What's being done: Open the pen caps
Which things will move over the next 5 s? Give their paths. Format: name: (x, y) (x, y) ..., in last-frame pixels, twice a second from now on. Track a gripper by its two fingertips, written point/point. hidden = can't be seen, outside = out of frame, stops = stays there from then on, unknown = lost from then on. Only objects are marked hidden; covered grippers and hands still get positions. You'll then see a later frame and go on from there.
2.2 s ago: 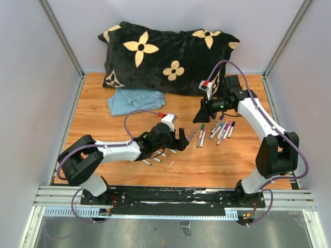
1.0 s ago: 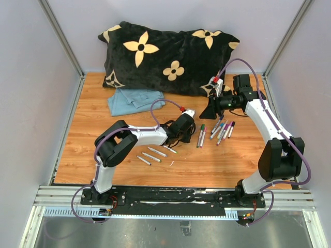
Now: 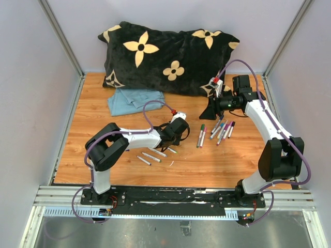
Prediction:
purple pen: hidden hidden (173, 127) (177, 122) (181, 123) (183, 124) (184, 125) (184, 128) (185, 129) (183, 132) (180, 134)
clear pen cap: hidden hidden (176, 118) (178, 113) (182, 113) (183, 114) (183, 116) (183, 118) (183, 120) (180, 122) (178, 125)
robot's left gripper: (172, 137)/(177, 139) (173, 137)/(174, 137) (171, 133)/(172, 134) (176, 130)/(177, 130) (181, 132)/(182, 132) (182, 132)/(183, 132) (172, 130)/(181, 137) (166, 131)/(173, 138) (167, 128)/(174, 134) (167, 126)/(172, 133) (174, 124)/(176, 130)
robot's right gripper: (200, 117)/(202, 114) (199, 118)/(202, 114) (196, 121)/(199, 116) (186, 123)/(188, 119) (181, 124)/(184, 121) (178, 127)/(178, 126) (179, 129)/(179, 128) (180, 132)/(180, 131) (180, 134)/(180, 133) (179, 135)/(179, 134) (177, 139)/(176, 138)

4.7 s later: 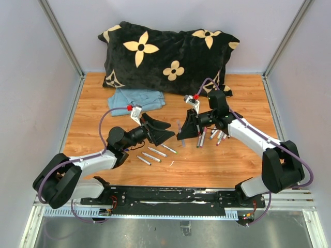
purple pen: (181, 133) (180, 135) (180, 135) (176, 129) (176, 129) (173, 130) (171, 131) (175, 129) (178, 129) (176, 134) (175, 137)
clear pen cap: (178, 123) (177, 126) (178, 126) (171, 119) (170, 118) hidden hidden hidden hidden hidden hidden
robot's left gripper: (170, 125)/(174, 132) (178, 123)/(178, 128) (179, 125)/(179, 125) (172, 117)/(173, 118) (172, 117)/(173, 118) (172, 116)/(172, 116) (139, 90)/(140, 91) (138, 117)/(139, 117) (137, 125)/(138, 124) stops
robot's right gripper: (177, 138)/(177, 137) (176, 140)/(176, 139) (176, 141)/(175, 139) (176, 139)/(175, 138) (175, 138)/(175, 138) (174, 138)/(174, 137) (171, 141)/(171, 141) (177, 138)/(177, 137) (182, 137)/(182, 136) (182, 139)/(182, 138) (180, 143)/(180, 142)

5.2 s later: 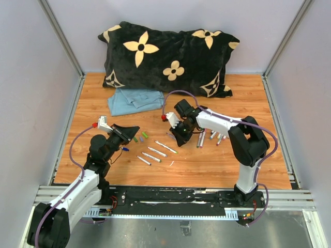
robot's left gripper: (137, 127)/(138, 127) (137, 127)/(138, 127) (137, 128)/(138, 128) (139, 130)/(139, 129) (146, 133)/(146, 132) (154, 130)/(155, 130) (156, 123)/(157, 122) (151, 128)/(153, 127) (149, 131)/(152, 128) (146, 124)/(152, 120) (152, 131)/(162, 128)
robot's right gripper: (179, 145)/(180, 144) (178, 147)/(179, 146) (178, 147)/(179, 145) (177, 144)/(179, 140) (178, 140)/(180, 135) (182, 136)/(184, 131) (184, 133)/(187, 128) (185, 132)/(188, 127) (187, 130)/(190, 125) (191, 126)/(194, 121) (195, 122)/(199, 117)

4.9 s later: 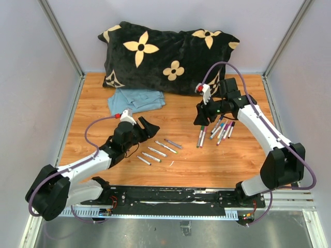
white marker with green end: (200, 136) (200, 136) (200, 136) (199, 135) (199, 135) hidden (188, 129) (181, 129) (173, 129) (174, 127) (177, 127)
green marker cap: (203, 127) (203, 127) (203, 127) hidden hidden hidden (190, 120) (183, 120) (175, 118) stops
robot's left gripper: (149, 130)/(159, 126) (168, 133)/(177, 135) (193, 135)/(199, 136) (196, 136)/(200, 137) (195, 137)/(199, 138) (190, 135)/(194, 136) (188, 136)/(188, 136) (182, 130)/(183, 131) (171, 134)/(172, 134) (172, 131)/(173, 131) (179, 131)/(179, 131)
robot's right gripper: (194, 123)/(197, 118) (198, 120)/(202, 115) (210, 115)/(215, 111) (217, 113)/(222, 110) (216, 113)/(221, 110) (215, 114)/(220, 110) (214, 114)/(218, 110) (207, 116)/(211, 113) (195, 121)/(198, 117) (190, 122)/(192, 118) (183, 126)/(185, 122)

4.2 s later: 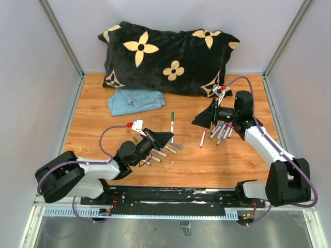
white marker with green end: (172, 128) (175, 127) (178, 127) (181, 126) (180, 127) (181, 129) (182, 132) stops
green marker cap: (173, 116) (175, 116) (177, 115) (179, 115) (177, 116) (177, 119) (178, 122) (178, 123) stops
robot's left gripper: (172, 133)/(172, 133) (174, 131)/(175, 131) (181, 130)/(181, 130) (182, 131)/(182, 131) (174, 134)/(181, 138) (161, 128)/(169, 134) (166, 120)/(172, 122) (173, 116)/(181, 114) (177, 118)/(181, 116) (178, 120)/(179, 120) (177, 119)/(178, 118)
robot's right gripper: (192, 122)/(195, 118) (187, 124)/(189, 120) (181, 127)/(183, 123) (178, 128)/(179, 127) (178, 129)/(178, 128) (180, 132)/(180, 132) (181, 134)/(181, 134) (181, 133)/(181, 132) (181, 133)/(181, 132) (180, 133)/(181, 131) (179, 135)/(179, 133)

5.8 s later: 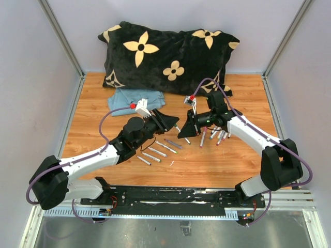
white marker with green end: (182, 132) (182, 132) (178, 136) (180, 136) (180, 134) (180, 138) (179, 142) stops
robot's left gripper: (173, 119)/(178, 117) (177, 122)/(179, 122) (152, 102)/(153, 101) (145, 113)/(146, 112) (147, 125)/(148, 125) (150, 131)/(151, 131) (150, 132)/(151, 131) (153, 130)/(154, 130) (161, 123)/(162, 122) (160, 126)/(162, 125) (158, 128)/(162, 126)
robot's right gripper: (178, 136)/(178, 136) (178, 136)/(178, 135) (176, 138)/(176, 138) (177, 139)/(177, 138) (179, 137)/(179, 136) (179, 141)/(179, 140) (179, 143)/(181, 141) (179, 138)/(182, 134) (189, 125)/(192, 121) (193, 124)/(196, 119) (193, 124)/(196, 119)

